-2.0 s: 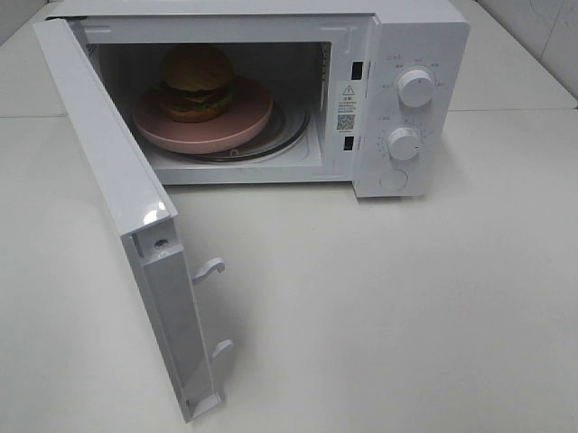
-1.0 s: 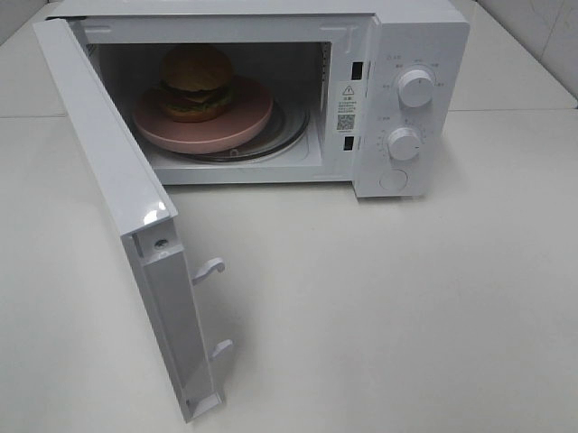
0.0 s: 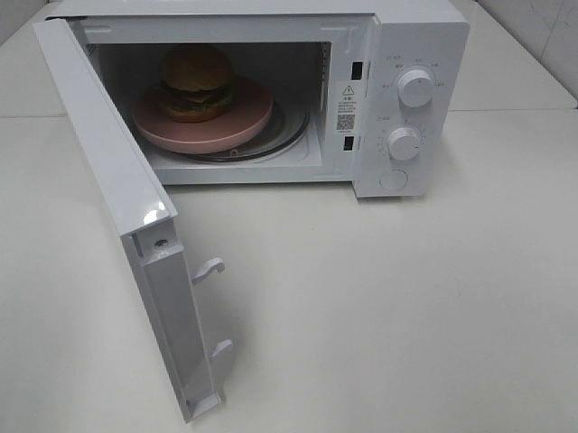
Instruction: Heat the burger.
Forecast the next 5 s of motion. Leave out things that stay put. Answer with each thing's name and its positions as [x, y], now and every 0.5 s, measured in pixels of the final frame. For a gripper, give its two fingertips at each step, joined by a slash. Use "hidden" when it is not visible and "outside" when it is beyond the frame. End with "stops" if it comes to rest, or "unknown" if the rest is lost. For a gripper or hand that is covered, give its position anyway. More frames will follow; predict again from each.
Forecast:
white microwave door: [126, 207] [126, 207] [126, 207] [126, 207] [128, 207] [169, 186] [188, 171] [200, 157] [211, 137] [216, 120] [217, 117]
left gripper: outside outside outside outside [81, 162]/[83, 170] [94, 166]/[96, 173] [102, 148]/[104, 156] [130, 141]/[132, 149] [153, 132]/[155, 139] [170, 117]/[173, 124] [195, 104]/[198, 110]

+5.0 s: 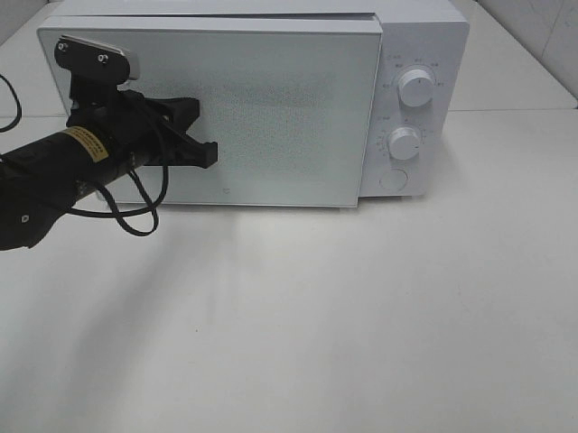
left gripper: [195, 104]/[198, 110] [246, 101]/[249, 108] [276, 94]/[279, 101] [282, 104]/[287, 111] [257, 171]/[256, 181] [242, 211]/[238, 223] outside outside outside outside outside

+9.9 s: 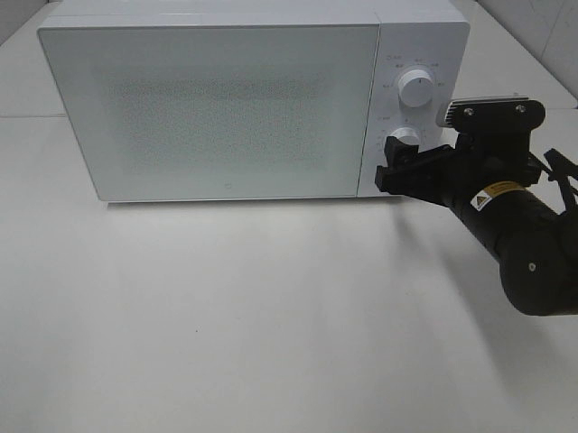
right gripper: [391, 144]/[462, 147] [376, 149]/[447, 150] [372, 150]/[442, 150] [370, 147]/[439, 148] [367, 144]/[436, 145] [373, 143]/[430, 144] [382, 142]/[422, 144] [389, 138]/[419, 148] [402, 131]/[404, 159] [407, 130]/[399, 161] [407, 127]/[395, 170]

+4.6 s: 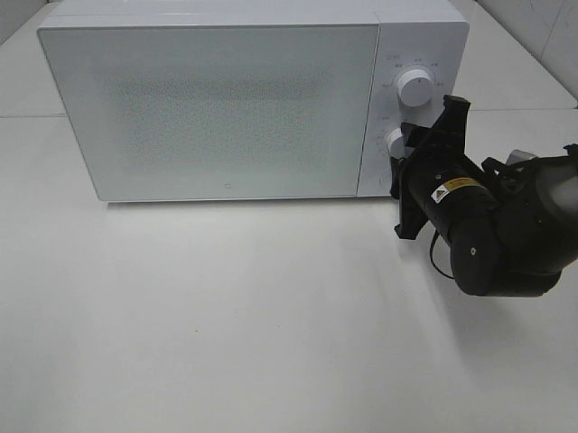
right gripper: [407, 130]/[398, 161] [406, 127]/[394, 172] [405, 123]/[389, 182] [407, 123]/[389, 192] [445, 99]/[446, 173] [421, 140]/[457, 139] [468, 184]/[498, 145] outside outside outside outside

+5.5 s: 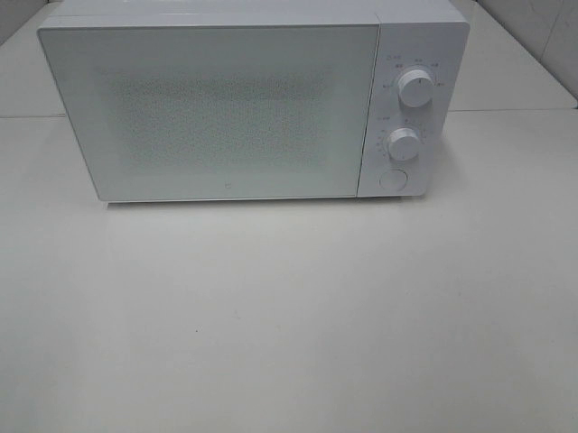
right gripper: outside outside outside outside outside outside [489, 158]/[496, 152] [455, 167]/[462, 160] [419, 181]/[425, 174] [398, 188]/[400, 182] [391, 190]/[392, 184]

